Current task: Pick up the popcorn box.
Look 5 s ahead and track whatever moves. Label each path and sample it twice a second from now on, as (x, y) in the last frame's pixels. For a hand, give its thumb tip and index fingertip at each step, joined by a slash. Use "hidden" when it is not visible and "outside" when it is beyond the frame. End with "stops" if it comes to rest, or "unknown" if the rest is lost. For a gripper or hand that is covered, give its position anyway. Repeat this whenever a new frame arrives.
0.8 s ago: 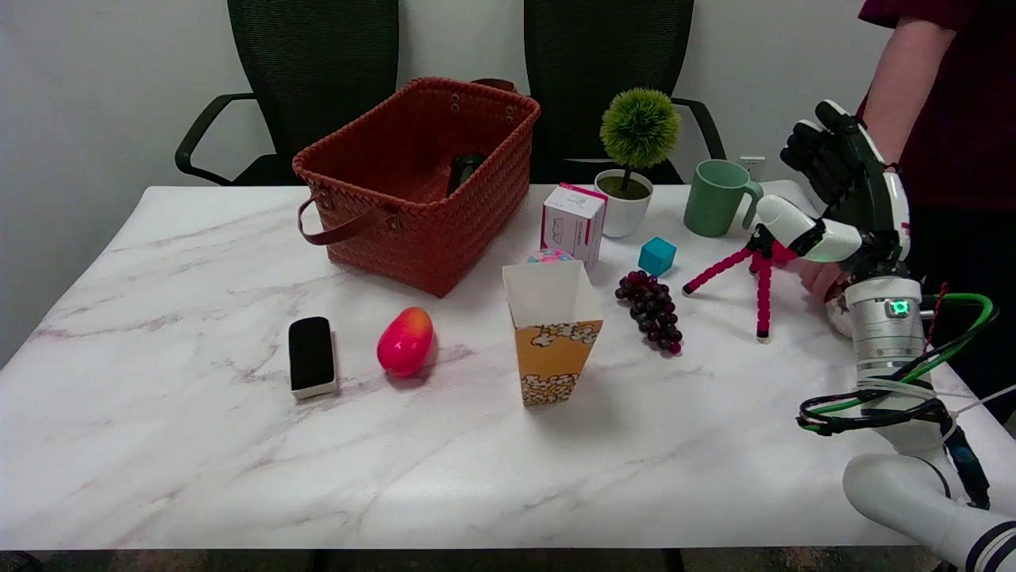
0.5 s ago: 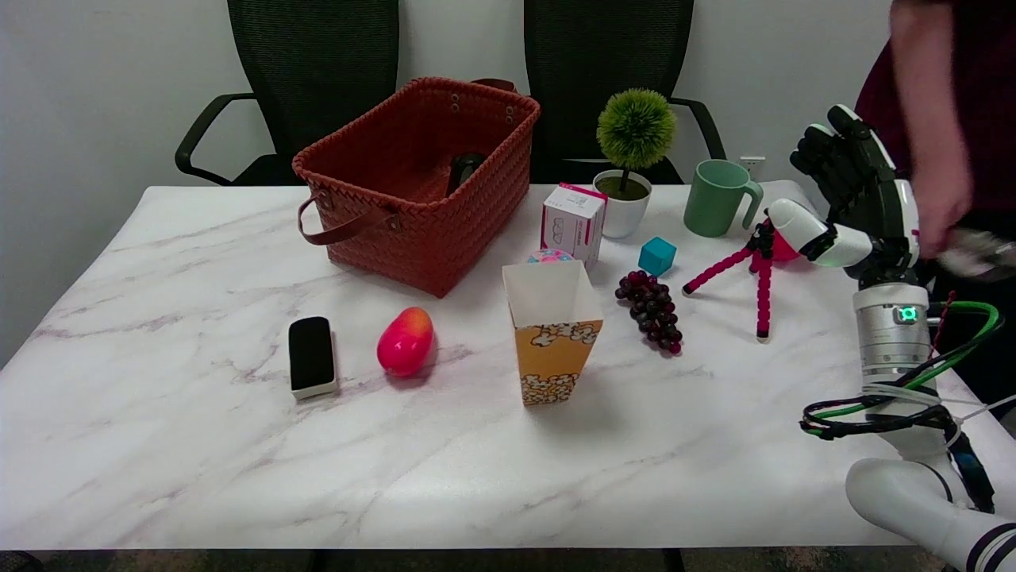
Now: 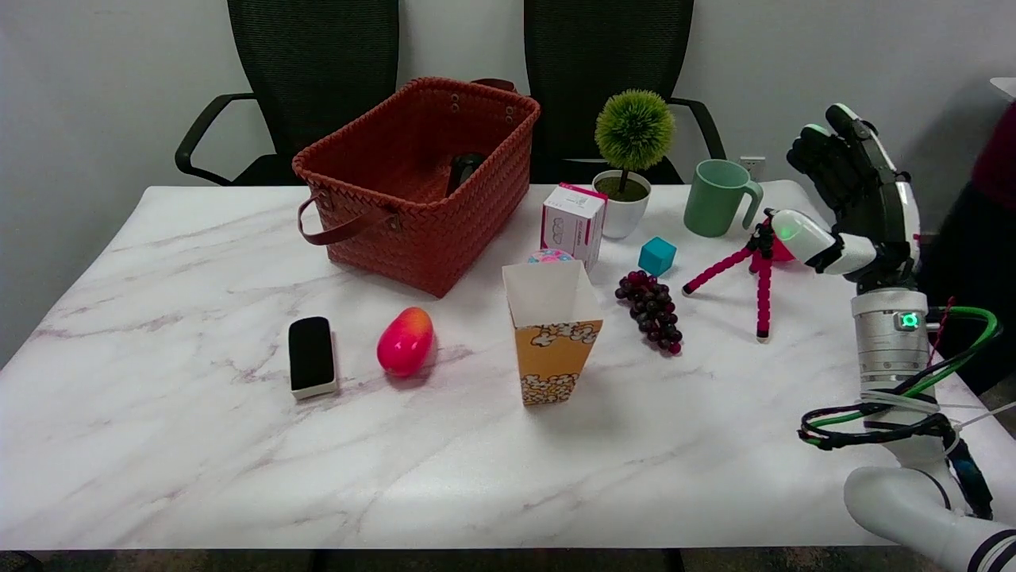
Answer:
black and white robot hand: (778, 219)/(835, 111) (721, 251)/(760, 121) (667, 276)/(677, 155) (612, 302)/(594, 189) (603, 312)/(581, 201) (601, 328)/(583, 207) (587, 353)/(586, 210) (568, 343)/(585, 212) (558, 335)/(582, 213) (557, 329)/(578, 214) (557, 324)/(560, 229)

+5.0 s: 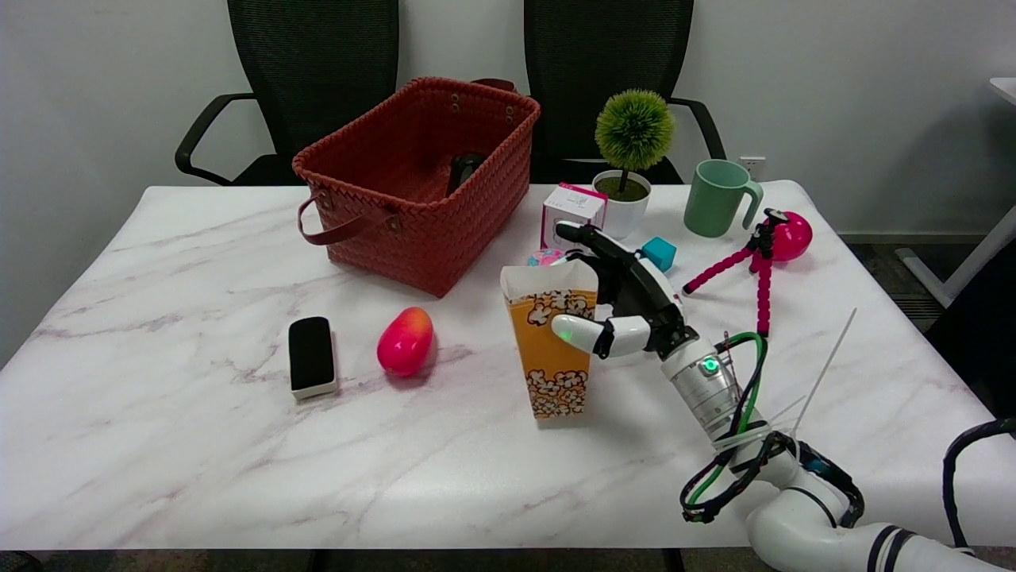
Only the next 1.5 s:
orange popcorn box: (552, 334) (556, 328) (560, 315) (559, 262)
black and white robot hand: (557, 324)/(560, 229) (561, 318)/(562, 239) (565, 302)/(566, 234) (565, 252)/(568, 179)

